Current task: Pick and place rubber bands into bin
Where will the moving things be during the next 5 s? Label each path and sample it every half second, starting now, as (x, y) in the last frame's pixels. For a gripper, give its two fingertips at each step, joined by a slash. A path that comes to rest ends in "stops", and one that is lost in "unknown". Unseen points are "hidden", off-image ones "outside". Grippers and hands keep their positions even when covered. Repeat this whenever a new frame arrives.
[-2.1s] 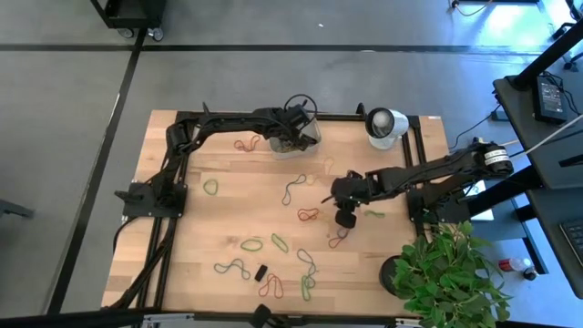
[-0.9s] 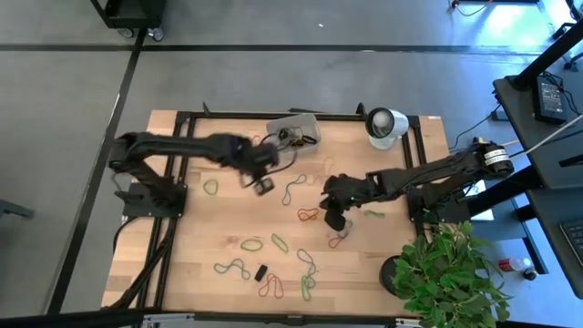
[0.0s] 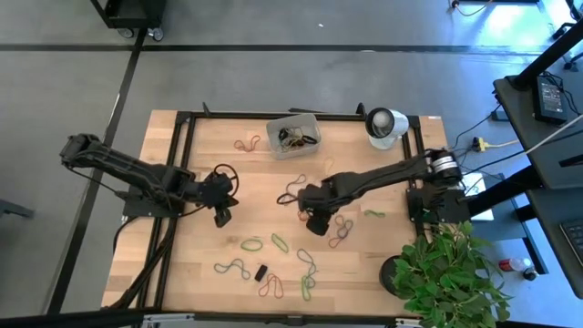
robot's left gripper: (238, 203)/(238, 203) (237, 210)/(237, 210) (237, 210)/(237, 210) (240, 210)/(240, 210) (243, 205)/(243, 205) (246, 188)/(246, 188) (247, 175)/(247, 175) (246, 172)/(246, 172) (243, 175)/(243, 175) (219, 176)/(225, 180) (213, 185)/(219, 188)
robot's right gripper: (320, 214)/(323, 209) (323, 220)/(327, 211) (328, 223)/(328, 223) (318, 207)/(318, 207) (300, 153)/(300, 153) (291, 118)/(291, 118) (290, 136)/(290, 136) (289, 141)/(291, 138) (293, 136)/(298, 131) (305, 171)/(308, 169) (336, 195)/(338, 193)

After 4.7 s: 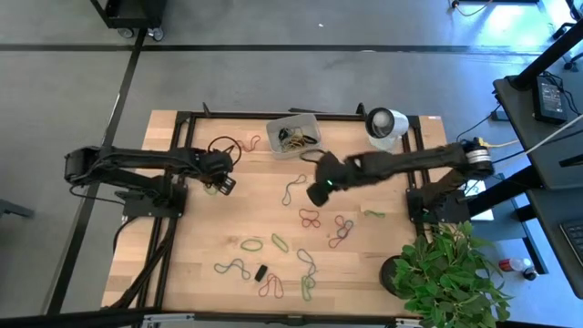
green rubber band: (210, 187) hidden hidden hidden hidden (292, 144) stops
robot's left gripper: (217, 177)/(223, 181) (212, 189)/(218, 192) (242, 187)/(242, 187) (274, 150)/(274, 150) (295, 136)/(295, 136) (291, 135)/(296, 140) (284, 128)/(289, 133) (265, 190)/(265, 190) (253, 217)/(253, 217) (241, 222)/(241, 222) (238, 221)/(238, 221)
robot's right gripper: (319, 184)/(322, 182) (344, 202)/(346, 200) (368, 213)/(370, 210) (363, 217)/(364, 214) (361, 212)/(363, 210) (359, 204)/(361, 203) (359, 204)/(361, 202) (358, 202)/(360, 201) (336, 200)/(337, 200) (310, 218)/(312, 214) (311, 224)/(317, 217)

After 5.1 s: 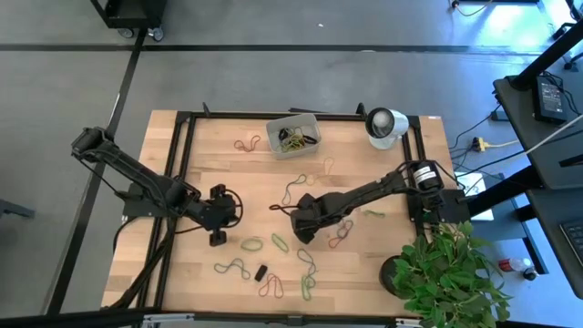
robot's left gripper: (238, 220)/(238, 220) (239, 215)/(239, 215) (242, 206)/(242, 206) (245, 192)/(245, 192) (245, 194)/(245, 194) (243, 205)/(243, 205) (246, 210)/(246, 210) (255, 224)/(255, 228) (252, 237)/(254, 242) (252, 240)/(252, 240) (282, 200)/(282, 200)
robot's right gripper: (312, 224)/(318, 217) (315, 220)/(315, 219) (301, 164)/(301, 164) (290, 134)/(290, 134) (292, 142)/(294, 140) (296, 134)/(303, 128) (317, 179)/(320, 175) (341, 219)/(341, 218) (355, 234)/(355, 233) (364, 235)/(364, 235) (367, 232)/(367, 232)

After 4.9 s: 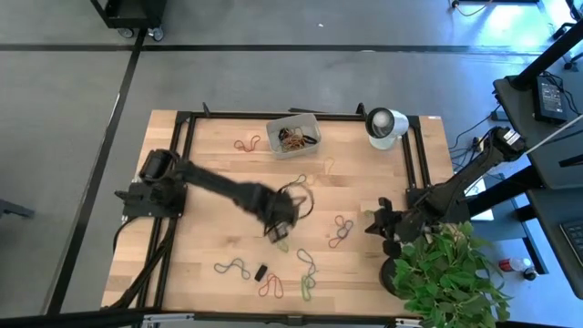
robot's left gripper: (274, 215)/(274, 215) (303, 142)/(303, 142) (292, 131)/(293, 132) (290, 120)/(294, 126) (292, 158)/(294, 162) (270, 213)/(270, 213) (255, 212)/(255, 212) (242, 201)/(242, 201) stops
robot's right gripper: (366, 233)/(366, 233) (360, 217)/(360, 217) (356, 204)/(356, 203) (356, 200)/(356, 200) (353, 210)/(353, 209) (350, 223)/(350, 217) (339, 218)/(340, 213) (334, 217)/(334, 217) (298, 164)/(298, 164) (291, 127)/(291, 127) (288, 140)/(291, 137)

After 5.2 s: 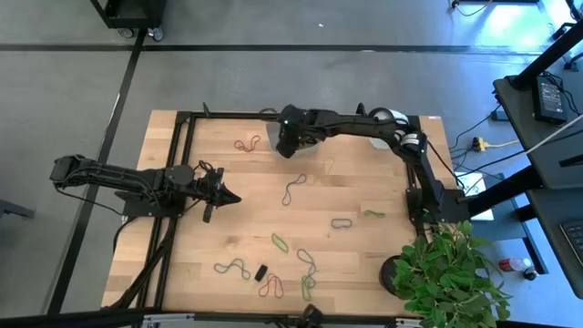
robot's left gripper: (241, 201)/(241, 201) (242, 199)/(242, 199) (246, 203)/(246, 203) (238, 250)/(238, 250) (237, 261)/(237, 264) (239, 263)/(239, 263) (247, 256)/(247, 256) (233, 258)/(236, 264) (239, 260)/(239, 260) (262, 218)/(262, 218) (301, 140)/(302, 140)
robot's right gripper: (288, 139)/(293, 134) (304, 136)/(307, 133) (332, 191)/(332, 191) (343, 215)/(344, 215) (346, 224)/(346, 223) (350, 233)/(350, 233) (351, 233)/(351, 232) (351, 233)/(351, 233) (350, 234)/(350, 233) (346, 225)/(346, 224) (340, 204)/(340, 204)

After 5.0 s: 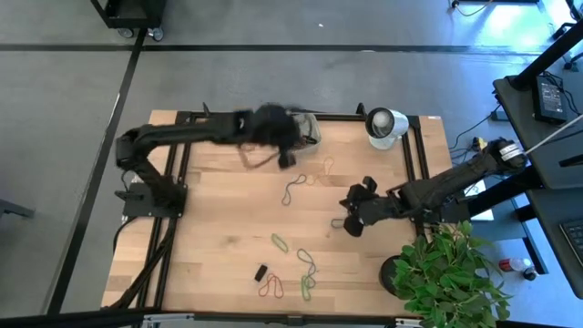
robot's left gripper: (301, 140)/(302, 140) (296, 131)/(296, 131) (293, 130)/(295, 137) (287, 133)/(289, 138) (265, 180)/(265, 180) (251, 194)/(251, 194) (246, 194)/(246, 194) (236, 183)/(236, 183) (236, 181)/(236, 181) (235, 182)/(235, 182) (236, 178)/(236, 178)
robot's right gripper: (340, 204)/(340, 204) (339, 193)/(339, 193) (339, 191)/(340, 191) (339, 190)/(339, 189) (357, 206)/(360, 200) (374, 217)/(376, 208) (362, 211)/(362, 211) (319, 159)/(319, 159) (296, 135)/(297, 133) (295, 140)/(302, 134) (291, 129)/(298, 121)

